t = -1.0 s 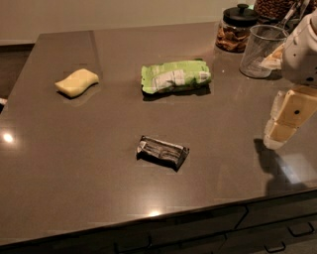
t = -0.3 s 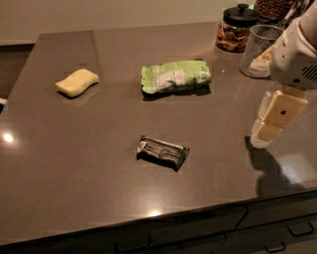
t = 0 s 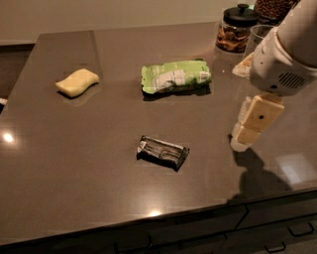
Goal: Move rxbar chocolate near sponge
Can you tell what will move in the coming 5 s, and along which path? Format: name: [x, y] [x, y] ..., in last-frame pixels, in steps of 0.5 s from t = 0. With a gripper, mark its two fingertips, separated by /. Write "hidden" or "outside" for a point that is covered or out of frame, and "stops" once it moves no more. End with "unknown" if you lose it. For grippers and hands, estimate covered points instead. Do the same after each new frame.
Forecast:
black rxbar chocolate bar: [163, 152] [163, 152] [163, 152] [163, 152] [163, 152] [163, 151] [163, 150] [162, 146] [158, 137] [145, 126] [133, 114]
robot gripper: [237, 147]/[234, 71] [205, 156]/[206, 85] [177, 163]/[183, 98] [163, 170]/[171, 106] [150, 177]/[160, 114] [149, 169]/[156, 124] [148, 162]/[153, 134] [146, 154]/[149, 138] [142, 144]/[146, 128] [130, 132]/[133, 118] [118, 120]/[122, 106]

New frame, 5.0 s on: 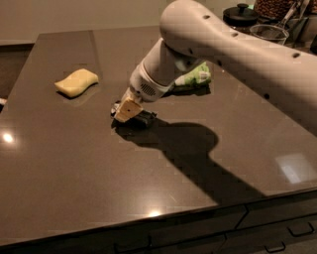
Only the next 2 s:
black rxbar chocolate bar: [133, 114] [120, 105] [109, 98] [104, 97] [98, 96]
robot gripper: [118, 120]/[122, 106] [106, 109]/[110, 96] [95, 101]/[99, 89] [89, 99]/[93, 87] [83, 97]/[87, 86]

